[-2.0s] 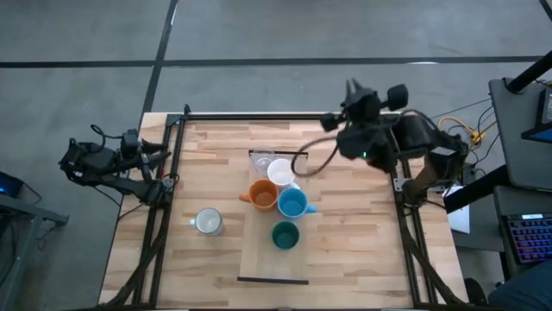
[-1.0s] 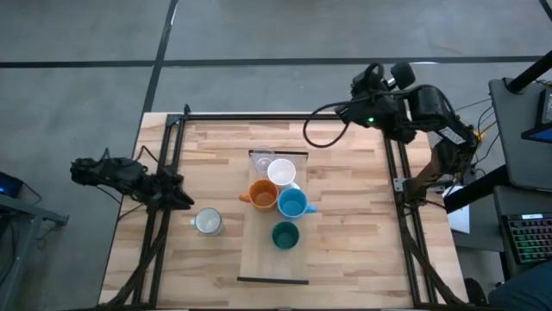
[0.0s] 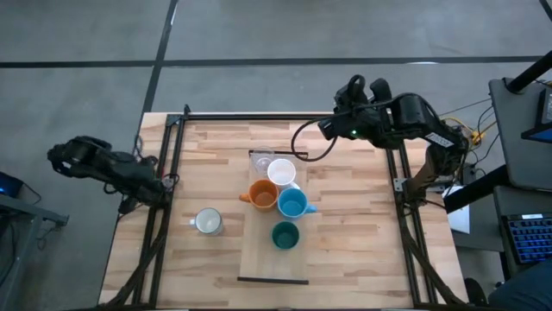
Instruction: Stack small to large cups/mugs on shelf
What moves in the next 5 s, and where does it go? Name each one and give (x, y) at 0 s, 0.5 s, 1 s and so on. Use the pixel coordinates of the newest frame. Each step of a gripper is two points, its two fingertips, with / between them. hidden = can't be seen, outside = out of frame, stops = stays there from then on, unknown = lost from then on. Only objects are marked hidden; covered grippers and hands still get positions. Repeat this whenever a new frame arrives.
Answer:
robot's left gripper: (164, 197)/(160, 204) (184, 197)/(180, 205) (201, 200)/(199, 207) (209, 205)/(209, 212) (207, 207)/(208, 214) (204, 207)/(205, 214) (204, 210)/(204, 217) (204, 212)/(205, 219) (208, 213)/(209, 219) (211, 215)/(211, 217) (211, 216)/(211, 216)

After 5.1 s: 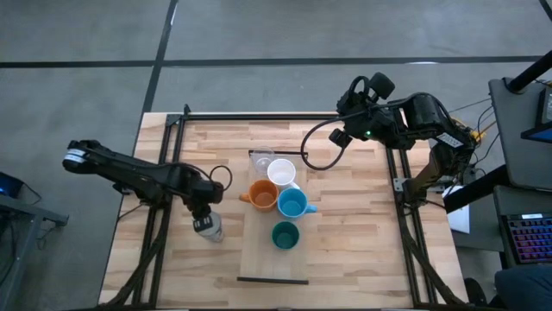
white mug with blue pattern: (208, 227) (209, 213) (217, 216) (225, 233) (241, 240) (254, 255) (257, 254) (259, 255) (261, 257) (263, 262) (266, 265)
robot's left gripper: (210, 216)/(210, 216) (204, 200)/(204, 200) (210, 201)/(210, 201) (219, 218)/(219, 218) (232, 225)/(232, 225) (245, 239)/(245, 239) (248, 238)/(248, 238) (252, 240)/(252, 240) (253, 242)/(253, 242) (258, 250)/(258, 250) (259, 251)/(259, 252)
robot's right gripper: (340, 101)/(341, 99) (338, 104)/(339, 102) (338, 105)/(339, 102) (341, 104)/(342, 102) (352, 100)/(354, 98) (348, 108)/(349, 106) stops

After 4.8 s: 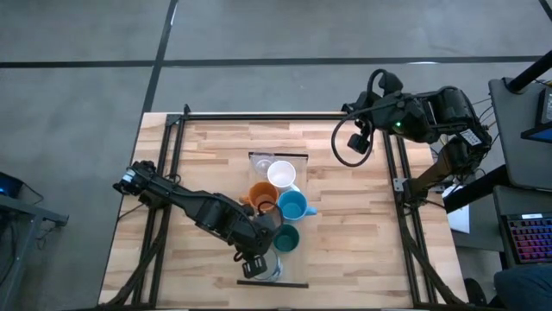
robot's left gripper: (259, 251)/(259, 252) (258, 251)/(259, 253) (258, 251)/(258, 253) (258, 251)/(258, 253) (257, 252)/(257, 254) (258, 248)/(259, 253) (255, 249)/(255, 254) (254, 252)/(254, 258) (251, 226)/(251, 232) (221, 169)/(221, 175) (207, 159)/(207, 166)
robot's right gripper: (347, 109)/(348, 107) (347, 110)/(348, 107) (347, 110)/(348, 107) (347, 110)/(348, 107) (347, 110)/(348, 107) (347, 110)/(348, 107) (347, 110)/(348, 108) (347, 110)/(348, 108) (347, 110)/(348, 108) (337, 98)/(339, 96) (309, 110)/(310, 107)

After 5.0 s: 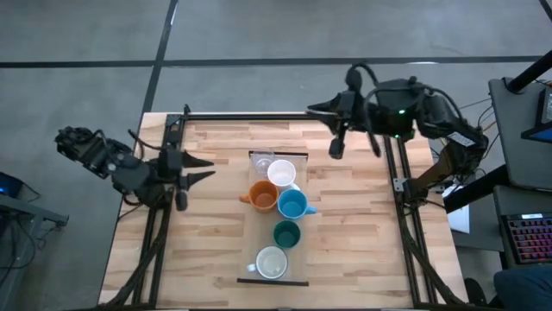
robot's left gripper: (207, 159)/(207, 166) (198, 159)/(198, 165) (183, 161)/(182, 166) (179, 162)/(179, 167) (187, 168)/(186, 173) (195, 175)/(194, 180) (201, 181)/(200, 186) (205, 185)/(204, 190) (212, 192)/(211, 196) (213, 188)/(213, 193) (213, 188)/(213, 192)
robot's right gripper: (309, 110)/(310, 107) (298, 125)/(299, 123) (305, 145)/(306, 143) (317, 162)/(317, 160) (326, 171)/(327, 169) (329, 177)/(329, 176) (335, 178)/(335, 176) (335, 189)/(335, 187) (341, 189)/(341, 187) (350, 183)/(350, 181) (354, 180)/(354, 178)

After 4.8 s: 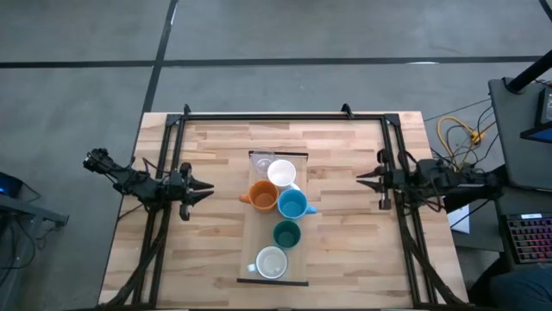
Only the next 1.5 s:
robot's right gripper: (355, 180)/(355, 178) (348, 186)/(348, 184) (346, 188)/(346, 186) (343, 191)/(343, 189)

